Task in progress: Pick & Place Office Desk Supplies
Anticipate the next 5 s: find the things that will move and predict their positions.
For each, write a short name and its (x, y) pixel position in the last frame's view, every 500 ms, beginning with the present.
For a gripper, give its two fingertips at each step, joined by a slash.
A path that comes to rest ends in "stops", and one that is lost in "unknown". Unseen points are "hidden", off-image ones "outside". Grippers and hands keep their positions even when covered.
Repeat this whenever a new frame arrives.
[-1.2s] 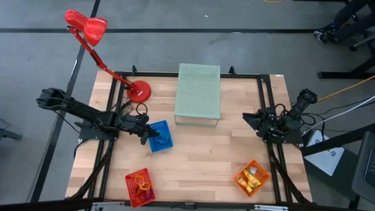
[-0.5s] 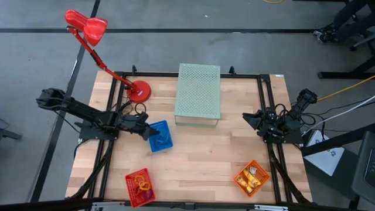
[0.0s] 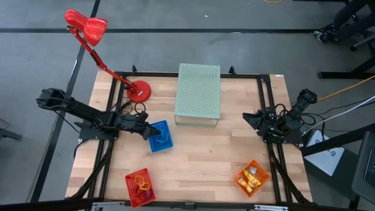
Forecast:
robot's left gripper: (161, 133)/(162, 135) (155, 140)/(157, 142) (159, 138)/(161, 140) (158, 140)/(160, 140) (159, 132)/(161, 134) (168, 123)/(169, 125) (150, 115)/(145, 123) (145, 114)/(141, 121) (149, 116)/(147, 123) (150, 117)/(149, 123) (151, 120)/(151, 127)
robot's right gripper: (243, 116)/(243, 114) (243, 116)/(243, 113) (243, 116)/(243, 113) (243, 116)/(243, 113) (243, 116)/(243, 113) (250, 123)/(247, 119) (268, 143)/(261, 136) (264, 142)/(258, 136) (255, 146)/(250, 140) (248, 149)/(243, 142) (249, 153)/(245, 146)

